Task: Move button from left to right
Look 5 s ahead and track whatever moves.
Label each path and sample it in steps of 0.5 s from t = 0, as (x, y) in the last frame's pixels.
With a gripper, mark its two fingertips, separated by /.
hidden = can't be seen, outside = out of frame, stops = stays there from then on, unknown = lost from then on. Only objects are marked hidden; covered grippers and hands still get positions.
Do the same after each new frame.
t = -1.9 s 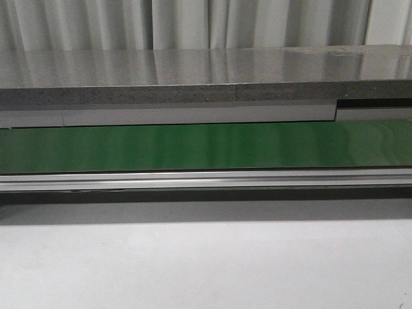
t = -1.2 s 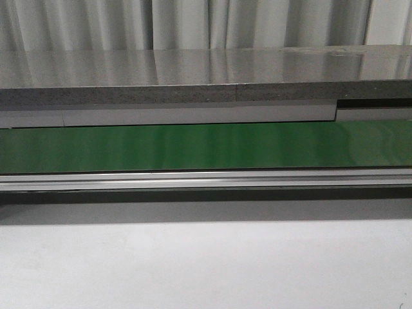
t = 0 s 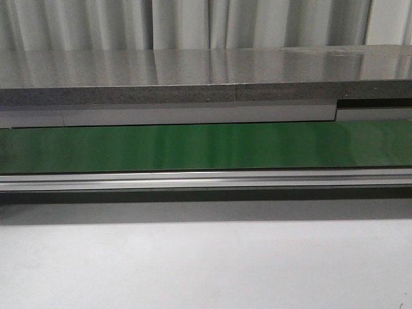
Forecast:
black push button with orange cap: hidden hidden hidden (5, 139) (23, 140) (51, 140) (80, 140) (109, 140) (138, 140) (165, 139) (191, 139)
robot's left gripper: outside outside outside outside/(5, 163) outside outside outside outside stops

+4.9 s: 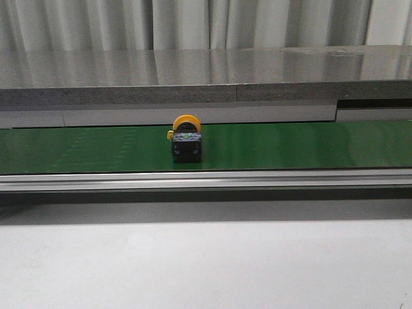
black push button with orange cap: (186, 139) (209, 139) (234, 138) (259, 137) (288, 136) (314, 136) (340, 136) (339, 131) (380, 82) hidden hidden
robot's right gripper: outside outside outside outside (391, 29)/outside (323, 87)/(376, 90) (311, 135)/(359, 136) (320, 153)/(346, 152) (336, 101)/(362, 97) outside outside

